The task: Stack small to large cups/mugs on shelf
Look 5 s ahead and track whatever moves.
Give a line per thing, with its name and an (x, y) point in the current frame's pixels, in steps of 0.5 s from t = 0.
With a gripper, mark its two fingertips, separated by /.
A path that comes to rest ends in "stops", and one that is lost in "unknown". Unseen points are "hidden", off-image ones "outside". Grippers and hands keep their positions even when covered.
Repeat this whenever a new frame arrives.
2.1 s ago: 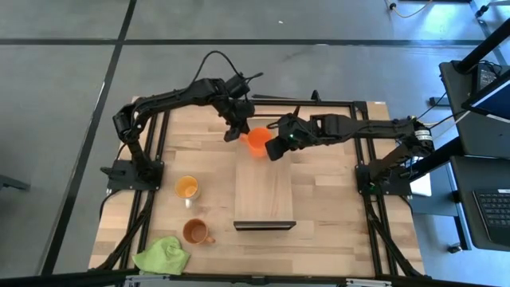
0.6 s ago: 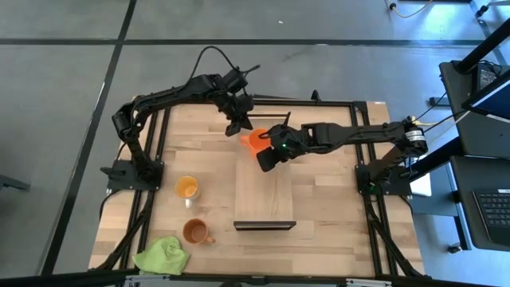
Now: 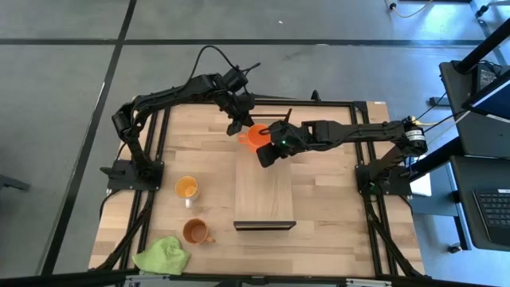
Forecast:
robot's left gripper: (254, 126)/(254, 126) (235, 117)/(235, 117) (201, 134)/(201, 134) (201, 161)/(201, 161) (194, 169)/(194, 169) (196, 168)/(196, 168) (184, 219)/(184, 219) (178, 249)/(178, 249) (193, 235)/(193, 235) (175, 222)/(175, 222) (179, 233)/(183, 237)
robot's right gripper: (263, 153)/(266, 151) (255, 151)/(257, 149) (247, 157)/(250, 151) (249, 170)/(251, 162) (267, 199)/(268, 189) (275, 200)/(278, 190) (279, 231)/(281, 222) (273, 240)/(276, 232) (275, 248)/(277, 238) (272, 239)/(274, 230) (272, 241)/(274, 231)

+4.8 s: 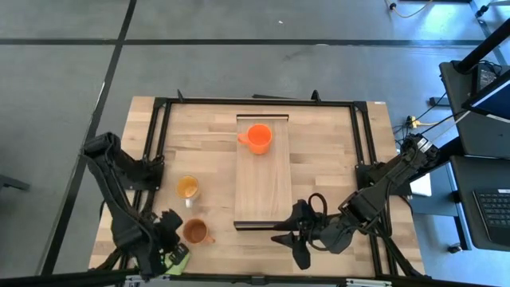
robot's left gripper: (178, 237)/(180, 239) (181, 229)/(186, 232) (182, 231)/(187, 234) (182, 231)/(187, 233) (182, 232)/(188, 235) (183, 229)/(187, 232) (192, 228)/(192, 228) (201, 231)/(200, 231) (210, 224)/(210, 225) (210, 225)/(209, 226) (208, 226)/(205, 227)
robot's right gripper: (272, 240)/(274, 230) (274, 245)/(275, 234) (274, 245)/(275, 234) (273, 242)/(274, 231) (272, 241)/(274, 230) (272, 241)/(274, 230) (271, 238)/(272, 228) (270, 233)/(272, 224) (268, 226)/(271, 217) (265, 218)/(269, 211) (266, 218)/(270, 210)

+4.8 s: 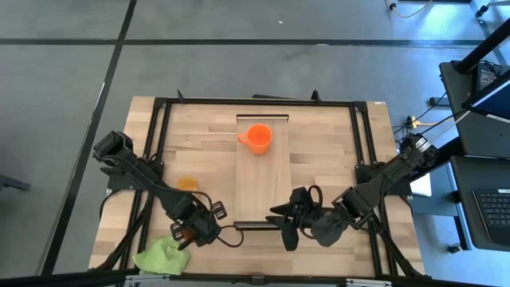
brown ceramic mug: (194, 231) (196, 231) hidden hidden (202, 229) (202, 228) (201, 229) (202, 230) (208, 224) (227, 195) (249, 172)
robot's left gripper: (207, 226)/(206, 226) (212, 226)/(209, 228) (206, 219)/(206, 223) (195, 217)/(197, 220) (195, 222)/(198, 225) (196, 218)/(199, 221) (193, 222)/(195, 224) (195, 225)/(195, 226) (201, 221)/(202, 221) (217, 183)/(217, 183) (237, 162)/(237, 162)
robot's right gripper: (266, 218)/(270, 210) (266, 218)/(270, 210) (267, 219)/(271, 210) (268, 224)/(271, 216) (270, 229)/(273, 219) (270, 228)/(273, 219) (270, 228)/(273, 219) (270, 228)/(273, 219) (271, 229)/(274, 220) (284, 226)/(288, 216) (291, 230)/(295, 219)

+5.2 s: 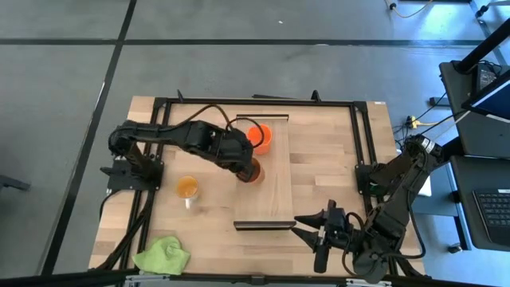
brown ceramic mug: (250, 171) (253, 170) (254, 170) (254, 171) (256, 171) (259, 171) stops
robot's left gripper: (240, 162)/(241, 162) (246, 160)/(246, 161) (249, 160)/(250, 161) (248, 161)/(249, 161) (249, 160)/(250, 162) (252, 160)/(255, 162) (245, 153)/(247, 155) (243, 154)/(243, 154) (244, 161)/(244, 161) stops
robot's right gripper: (291, 229)/(295, 219) (292, 227)/(295, 217) (292, 227)/(296, 217) (292, 227)/(296, 217) (292, 226)/(296, 216) (292, 226)/(296, 216) (293, 224)/(297, 215) (292, 226)/(296, 217) (287, 225)/(290, 218) (279, 203)/(280, 203) (275, 193)/(276, 193)

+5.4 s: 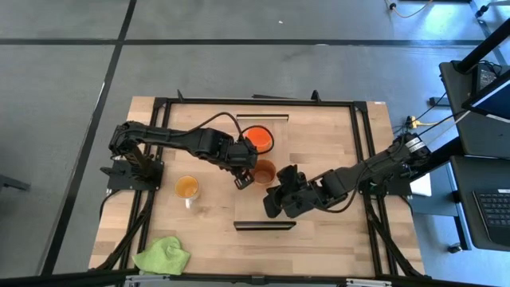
robot's left gripper: (244, 165)/(244, 165) (238, 163)/(238, 163) (230, 153)/(230, 153) (228, 157)/(228, 157) (227, 159)/(227, 159) (221, 162)/(221, 162) (192, 184)/(195, 188) (175, 205)/(175, 211) (178, 203)/(176, 209) (180, 194)/(178, 199) (183, 195)/(181, 199)
robot's right gripper: (268, 190)/(268, 190) (266, 190)/(266, 190) (271, 190)/(271, 190) (270, 184)/(270, 184) (267, 182)/(267, 182) (261, 190)/(262, 189) (268, 218)/(271, 210) (273, 224)/(276, 214) (273, 221)/(276, 212) (273, 217)/(277, 209) (274, 214)/(278, 207)

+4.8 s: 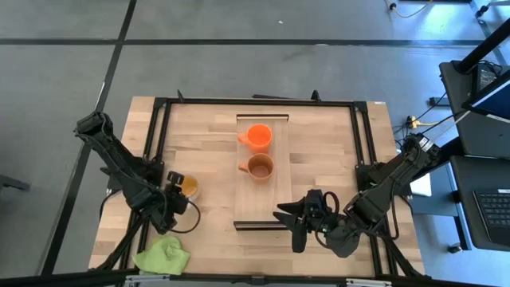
white mug with yellow interior: (187, 190) (187, 191) (189, 193) (190, 211) (191, 219) (193, 221) (191, 222) (194, 222) (196, 220) stops
robot's left gripper: (183, 195)/(181, 200) (183, 199)/(182, 199) (184, 201)/(183, 201) (182, 214)/(181, 214) (181, 221)/(181, 221) (185, 222)/(183, 222) (182, 224)/(181, 224) (184, 224)/(183, 224) (186, 223)/(185, 223) (189, 219)/(187, 219) (190, 214)/(187, 215)
robot's right gripper: (273, 214)/(277, 207) (274, 212)/(278, 205) (271, 206)/(276, 200) stops

